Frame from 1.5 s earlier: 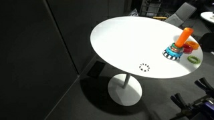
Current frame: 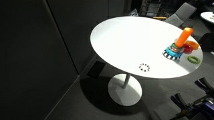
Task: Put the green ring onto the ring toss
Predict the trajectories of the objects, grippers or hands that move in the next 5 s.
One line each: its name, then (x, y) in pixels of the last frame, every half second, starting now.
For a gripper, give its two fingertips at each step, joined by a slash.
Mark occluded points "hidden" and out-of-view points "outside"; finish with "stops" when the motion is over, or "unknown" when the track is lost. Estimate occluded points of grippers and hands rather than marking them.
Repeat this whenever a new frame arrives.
gripper: outside outside outside/(213, 31) outside/(207, 40) outside/(206, 41) (211, 43)/(202, 47) (206, 47)/(197, 51) (207, 51)/(198, 55) (203, 53)/(194, 57) (199, 54)/(191, 59) (198, 55)/(190, 60)

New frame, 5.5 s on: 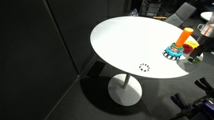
green ring: (194, 60) (197, 57) (200, 54) (203, 51) (208, 44) (211, 38) (208, 34) (206, 29) (202, 27) (197, 27) (193, 28)
gripper: (197, 56)/(190, 61) (196, 58)/(190, 61) (199, 56)/(193, 60) (205, 49)/(199, 52) (210, 43)/(204, 46) (213, 36)/(207, 39) outside/(208, 33) (210, 27)/(204, 29) (205, 26)/(199, 28) (200, 26)/(194, 28) (196, 27)/(189, 29)

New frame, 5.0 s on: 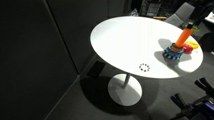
green ring: (193, 28) (191, 29) (190, 29) (190, 30) (189, 30) (185, 35) (181, 41) (178, 45) stops
gripper: (196, 27)/(189, 29) (194, 28)/(187, 30) (193, 28)/(187, 31) (193, 28)/(186, 31) (192, 29)/(186, 31) (192, 29)/(185, 32) (194, 28)/(184, 31) (196, 29)/(186, 32) (202, 26)/(192, 30) outside/(207, 25) outside

